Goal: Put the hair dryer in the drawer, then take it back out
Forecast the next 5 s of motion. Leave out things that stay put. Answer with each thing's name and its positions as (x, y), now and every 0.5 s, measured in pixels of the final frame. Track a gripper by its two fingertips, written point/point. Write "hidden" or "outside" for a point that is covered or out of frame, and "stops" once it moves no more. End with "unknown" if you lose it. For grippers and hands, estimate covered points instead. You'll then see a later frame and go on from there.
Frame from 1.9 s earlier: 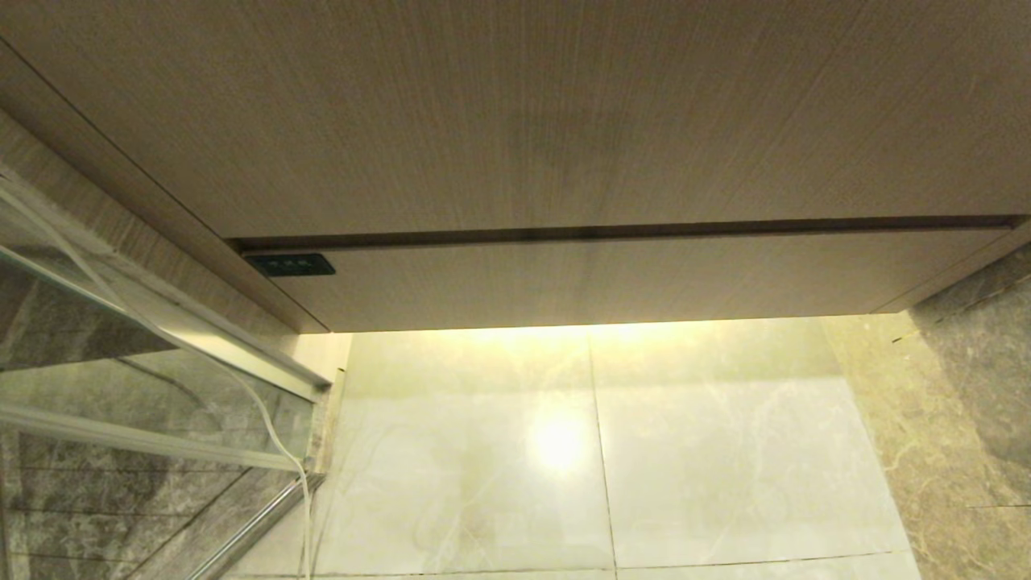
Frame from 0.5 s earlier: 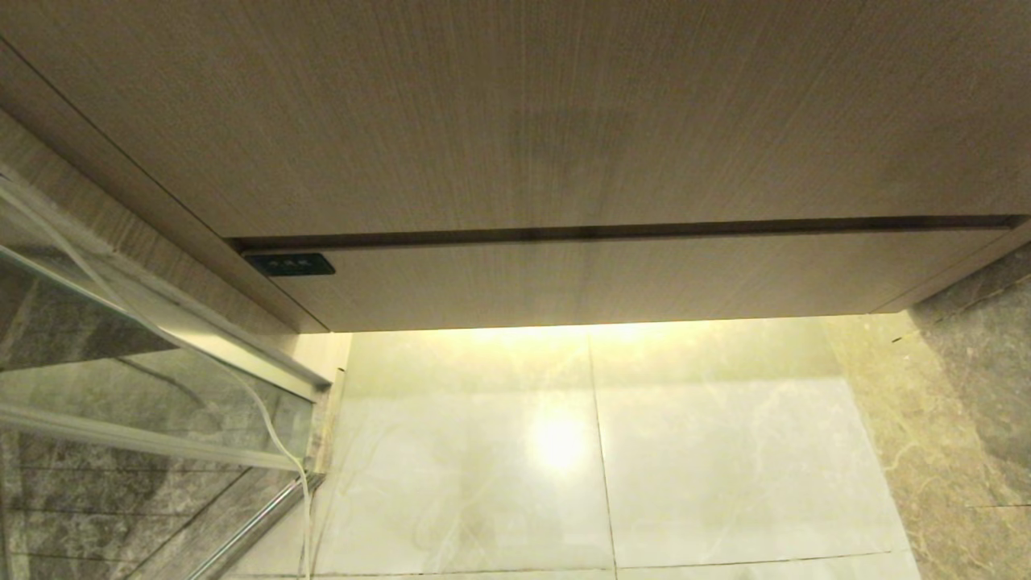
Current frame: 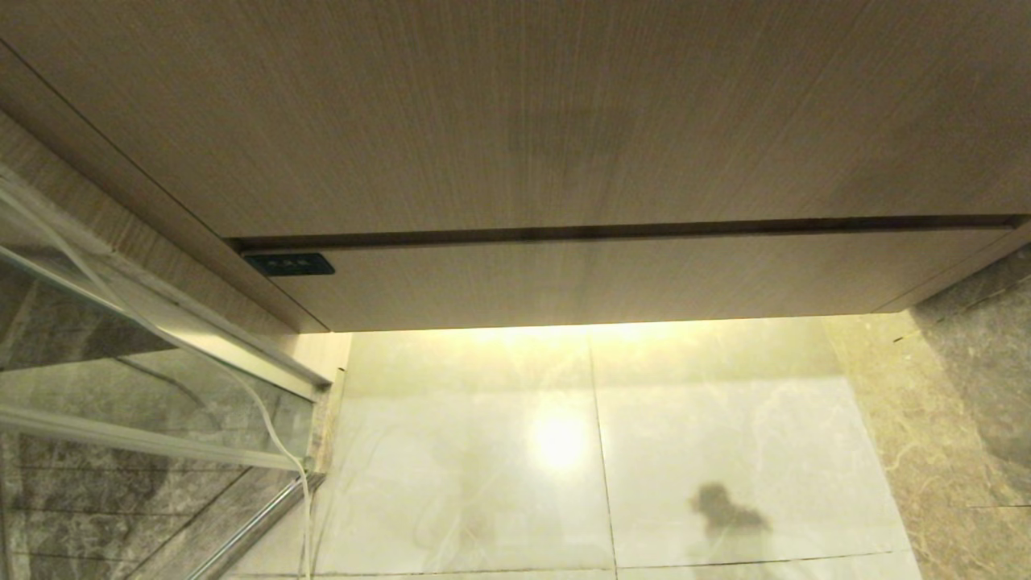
robot's right gripper: outside (1007, 364)/(1007, 363) (905, 392)/(905, 391) (844, 389)/(846, 388) (695, 316)/(696, 316) (645, 304)/(646, 303) (617, 315)/(651, 305) (655, 322)/(718, 297) (650, 279)/(731, 263) (638, 274)/(723, 262) (600, 244)/(680, 268)

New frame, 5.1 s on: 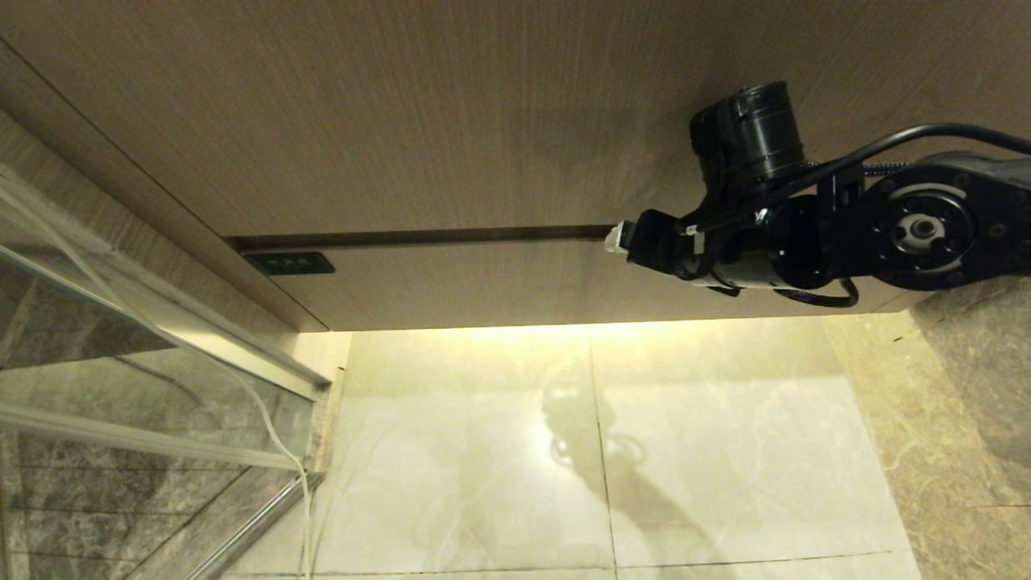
robot's right gripper: (599, 245)/(680, 270) (608, 263)/(686, 306) (599, 227)/(647, 303) (598, 194)/(617, 284) (593, 204)/(619, 292) (592, 298)/(658, 364) (635, 371)/(720, 383) (696, 385)/(729, 313) (680, 389)/(684, 300) (661, 396)/(674, 312) (644, 386)/(653, 299)

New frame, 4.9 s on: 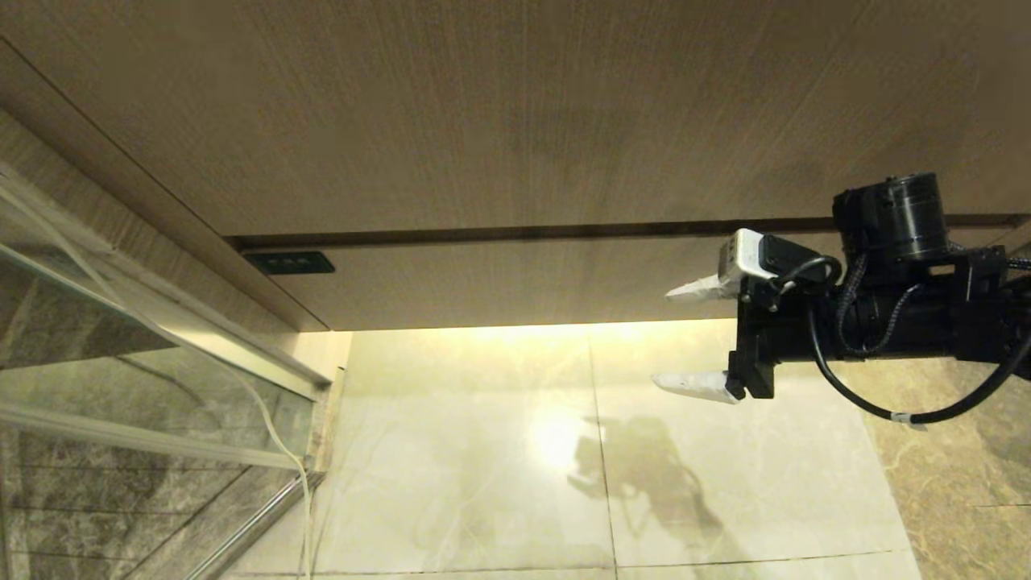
robot's right gripper: (649, 384)/(661, 299) (639, 414)/(629, 320) (668, 379)/(661, 293) (681, 362)/(673, 277) (688, 335)/(675, 250) (694, 336)/(678, 252) (692, 343)/(681, 256) (674, 345)/(667, 259) (662, 329)/(662, 244) (652, 315)/(656, 232) (640, 309)/(647, 228)

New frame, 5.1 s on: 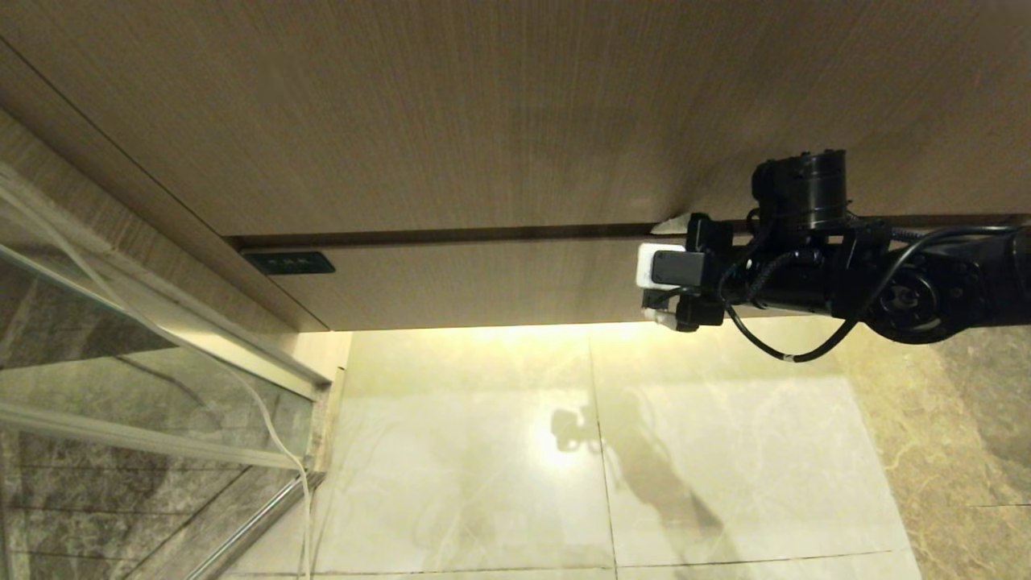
robot's right gripper: (640, 310)/(646, 229) (635, 308)/(642, 229) (630, 303)/(639, 226) (634, 326)/(638, 249) (640, 337)/(642, 259) (647, 344)/(646, 265) (659, 373)/(652, 292) (655, 347)/(653, 265) (661, 331)/(662, 245) (655, 321)/(659, 236) (642, 314)/(649, 232)

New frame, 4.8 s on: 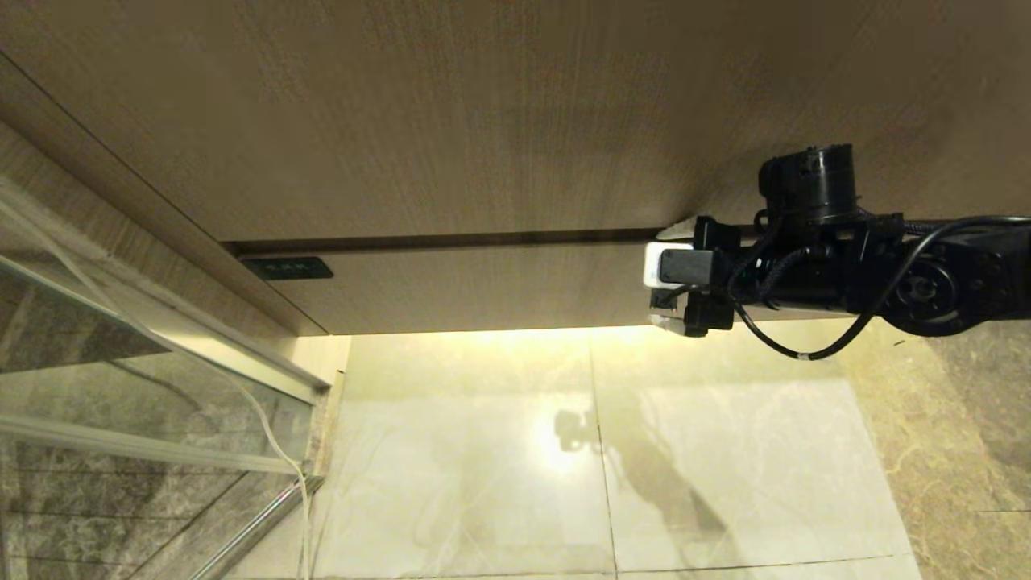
wooden drawer: (615, 282) (615, 282) (615, 284) (616, 290) (619, 306) (622, 326) (620, 317) (619, 310) (619, 314) (621, 321) (623, 337)
robot's right gripper: (647, 316)/(652, 233) (638, 313)/(645, 232) (638, 332)/(642, 253) (644, 359)/(642, 280) (657, 381)/(649, 301) (659, 373)/(653, 291) (704, 382)/(690, 295) (731, 371)/(717, 280) (738, 373)/(725, 280) (764, 324)/(762, 220) (770, 291)/(784, 179)

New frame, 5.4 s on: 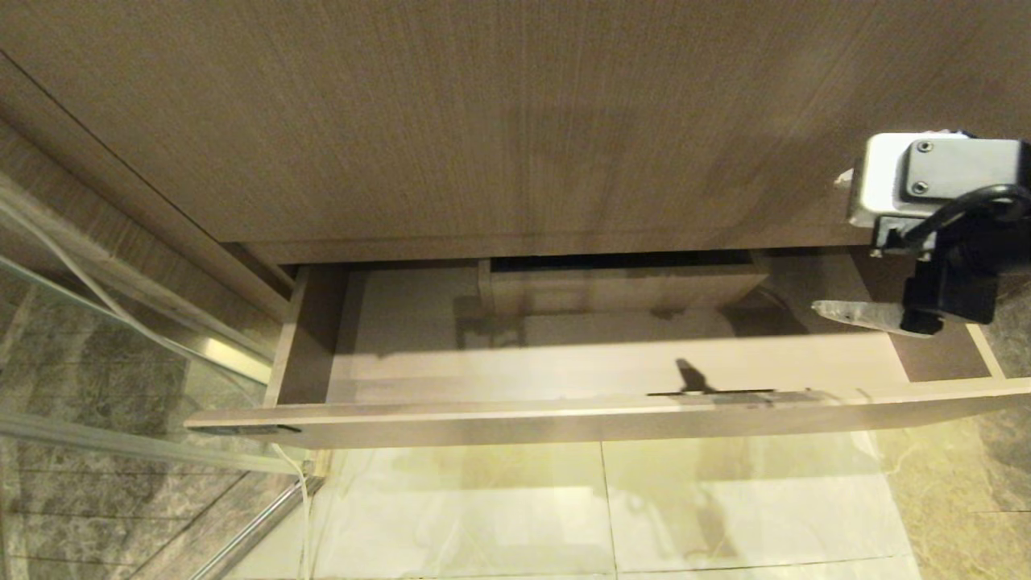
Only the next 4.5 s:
wooden drawer: (625, 350) (629, 375) (632, 405) (634, 421) stops
robot's right gripper: (808, 305)/(822, 182) (853, 281)/(867, 188) (957, 161)/(959, 157) (1005, 155)/(1006, 151) outside outside outside outside outside outside

